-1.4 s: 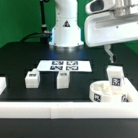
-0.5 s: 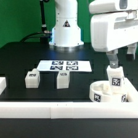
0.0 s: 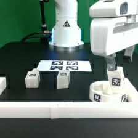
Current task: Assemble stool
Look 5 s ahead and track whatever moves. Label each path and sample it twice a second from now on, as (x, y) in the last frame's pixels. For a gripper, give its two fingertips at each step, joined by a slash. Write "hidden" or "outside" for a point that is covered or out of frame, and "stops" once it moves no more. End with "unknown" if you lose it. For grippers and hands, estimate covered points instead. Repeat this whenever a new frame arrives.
white tagged stool leg: (116, 80) (116, 80) (116, 80) (116, 80) (117, 79) (121, 79) (124, 79) (126, 80) stops
gripper: (114, 69)/(126, 63) (115, 71)/(126, 64) (114, 74)/(124, 67) (114, 75)/(122, 69) (115, 74)/(122, 70) (116, 72)/(129, 71) (118, 71)/(132, 73) (121, 70)/(131, 74) (126, 70)/(127, 74) (123, 65)/(127, 72) (114, 58)/(120, 64)

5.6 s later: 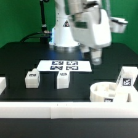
gripper: (91, 59)/(99, 64) (76, 59)/(85, 63) (69, 63)/(88, 66) (64, 67)/(89, 66) (56, 72)/(80, 72) (56, 71)/(79, 72) (50, 69)/(71, 70) (51, 74)/(73, 74) (54, 76)/(75, 77) (54, 79)/(73, 80) (58, 80)/(68, 80)

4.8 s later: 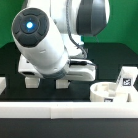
white tagged stool leg: (63, 79) (66, 75) (69, 71) (73, 66) (74, 67) (83, 65) (98, 65) (101, 68) (103, 73) (104, 74) (106, 75)
gripper: (57, 80)/(69, 80) (60, 74)/(70, 74) (65, 66)/(76, 67) (68, 64)/(80, 64) (69, 65)/(81, 65) (78, 62)/(90, 62) (95, 62)/(108, 62) (91, 63)/(105, 62) (95, 69)/(109, 69) (97, 71)/(111, 70) (98, 71)/(112, 70)

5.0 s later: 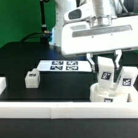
white round stool seat: (109, 94) (107, 94) (105, 94) stops
white tagged stool leg: (126, 81) (124, 80) (123, 80) stops
white tagged stool leg: (106, 75) (103, 77) (100, 78) (97, 79) (96, 80) stops
gripper: (98, 71)/(112, 70) (97, 75)/(110, 74) (93, 76)/(106, 75) (91, 77)/(112, 75) (89, 65)/(117, 62) (89, 65)/(116, 62) (87, 64)/(114, 59) (88, 64)/(114, 58) (91, 66)/(108, 57) (95, 72)/(98, 63) (94, 76)/(97, 68)

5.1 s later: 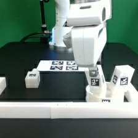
white round stool seat: (105, 94) (107, 95) (110, 95) (110, 96) (111, 96) stops
white tagged stool leg: (122, 80) (124, 79) (126, 79) (119, 77) (109, 77) (107, 77) stops
white tagged stool leg: (96, 81) (100, 81) (105, 81) (115, 82) (124, 82) (127, 82) stops
gripper: (94, 75)/(97, 69) (94, 74)/(97, 69) (95, 74)/(106, 70) (105, 73)/(119, 71) (120, 72)/(133, 73) (125, 71)/(136, 74) (115, 63)/outside (111, 67)/outside (118, 70)/outside (124, 71)/(137, 63) (131, 73)/(132, 64)

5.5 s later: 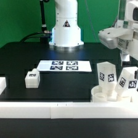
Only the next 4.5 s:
white tagged stool leg: (107, 77) (108, 77) (108, 77) (107, 77) (104, 77) (102, 78) stops
white tagged stool leg: (128, 83) (128, 83) (128, 83) (126, 83) (125, 83) (124, 83) (122, 83) (121, 83) stops
gripper: (137, 77)/(126, 68) (133, 78)/(126, 72) (130, 77)/(127, 72) (124, 77)/(131, 73) (121, 77)/(134, 74) (119, 74)/(133, 75) (121, 73)/(129, 76) (120, 70)/(132, 76) (115, 63)/outside (114, 67)/outside

